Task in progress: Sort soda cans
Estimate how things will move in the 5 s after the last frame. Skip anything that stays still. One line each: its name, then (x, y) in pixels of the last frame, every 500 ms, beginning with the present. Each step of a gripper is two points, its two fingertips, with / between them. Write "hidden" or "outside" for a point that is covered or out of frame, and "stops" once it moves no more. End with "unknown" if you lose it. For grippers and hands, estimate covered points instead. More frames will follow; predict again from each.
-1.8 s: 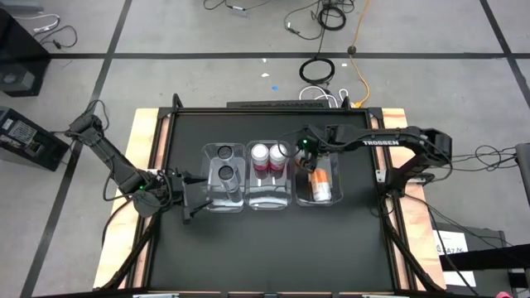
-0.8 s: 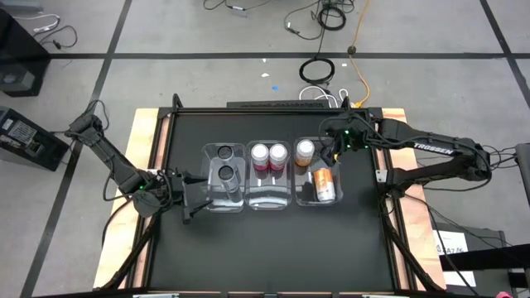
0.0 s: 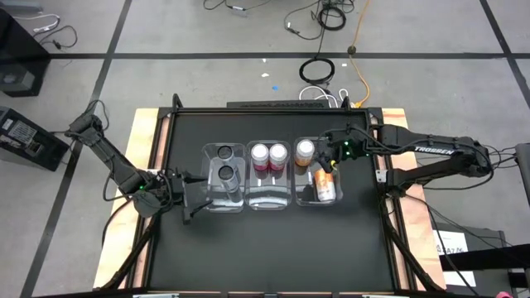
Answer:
right gripper: (317, 160)/(326, 171) (313, 166)/(323, 179) (310, 175)/(320, 188) (310, 178)/(323, 191) (312, 180)/(333, 184) (313, 182)/(334, 184) (314, 183)/(335, 184) (315, 184)/(335, 184) (315, 184)/(334, 184) (315, 182)/(333, 182) (318, 178)/(336, 177)

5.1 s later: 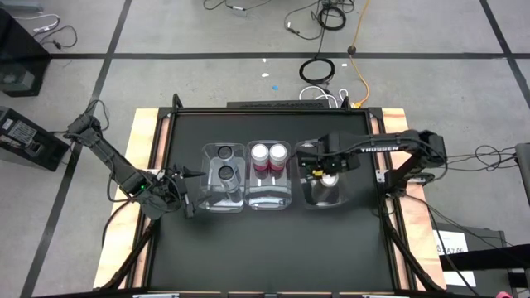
orange and white can: (326, 184) (329, 181) (332, 180) (332, 179) (332, 177) (332, 175) (331, 173) (328, 162) (327, 158) stops
right gripper: (318, 177)/(336, 175) (320, 174)/(340, 171) (323, 172)/(344, 170) (320, 176)/(333, 180) (318, 180)/(323, 190) (321, 186)/(320, 201) (321, 186)/(318, 202) (313, 176)/(313, 189) (311, 171)/(313, 182) (313, 168)/(315, 178) (324, 177)/(324, 186)

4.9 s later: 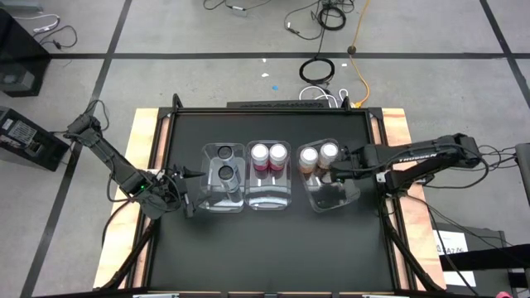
left gripper: (206, 173)/(212, 195) (206, 173)/(212, 195) (206, 173)/(212, 195) (206, 174)/(212, 195) (209, 181)/(213, 202) (211, 184)/(213, 206) (212, 184)/(213, 206) (212, 184)/(214, 206) (211, 181)/(214, 203) (210, 179)/(214, 200) (210, 176)/(214, 197)
right gripper: (325, 172)/(325, 181) (323, 199)/(320, 206) (323, 202)/(320, 208) (337, 193)/(338, 201) (334, 192)/(335, 201) (332, 192)/(333, 200) (331, 191)/(331, 196) (330, 190)/(330, 192) (331, 181)/(331, 184) (331, 176)/(331, 178) (329, 175)/(329, 178)

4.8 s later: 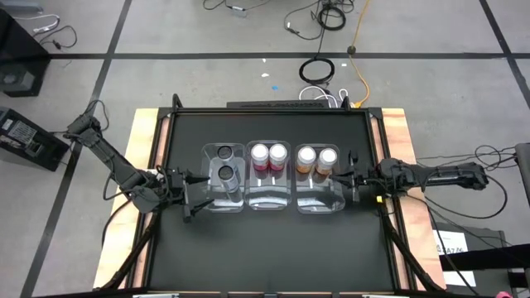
silver can with black top: (230, 184) (230, 184) (230, 184) (230, 184) (230, 184) (230, 183) (229, 180) (227, 177) (225, 177) (222, 177) (216, 166)
left gripper: (210, 178)/(214, 199) (209, 174)/(214, 194) (210, 172)/(214, 190) (216, 172)/(217, 190) (222, 173)/(220, 190) (229, 173)/(226, 189) (235, 171)/(232, 185) (236, 169)/(233, 182) (235, 169)/(231, 182) (231, 170)/(227, 183) (226, 160)/(222, 172)

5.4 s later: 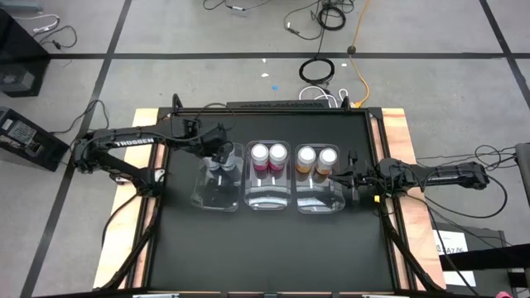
left gripper: (223, 151)/(218, 163) (224, 147)/(220, 158) (226, 147)/(221, 157) (226, 146)/(221, 158) (228, 146)/(221, 159) (224, 146)/(216, 159) (219, 146)/(211, 160) (216, 149)/(206, 165) (215, 159)/(205, 174) (209, 176)/(197, 191) (204, 180)/(195, 190)

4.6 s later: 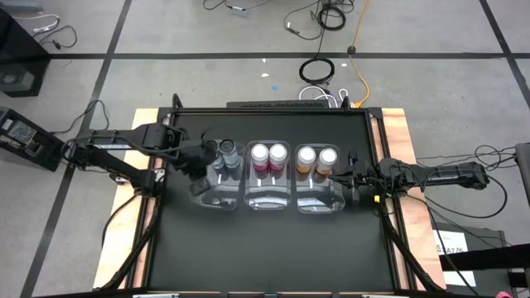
left gripper: (208, 180)/(195, 195) (203, 180)/(195, 188) (197, 176)/(193, 181) (188, 167)/(186, 171) (187, 164)/(187, 167) (199, 170)/(198, 173) (206, 173)/(205, 176) (208, 172)/(207, 175) stops

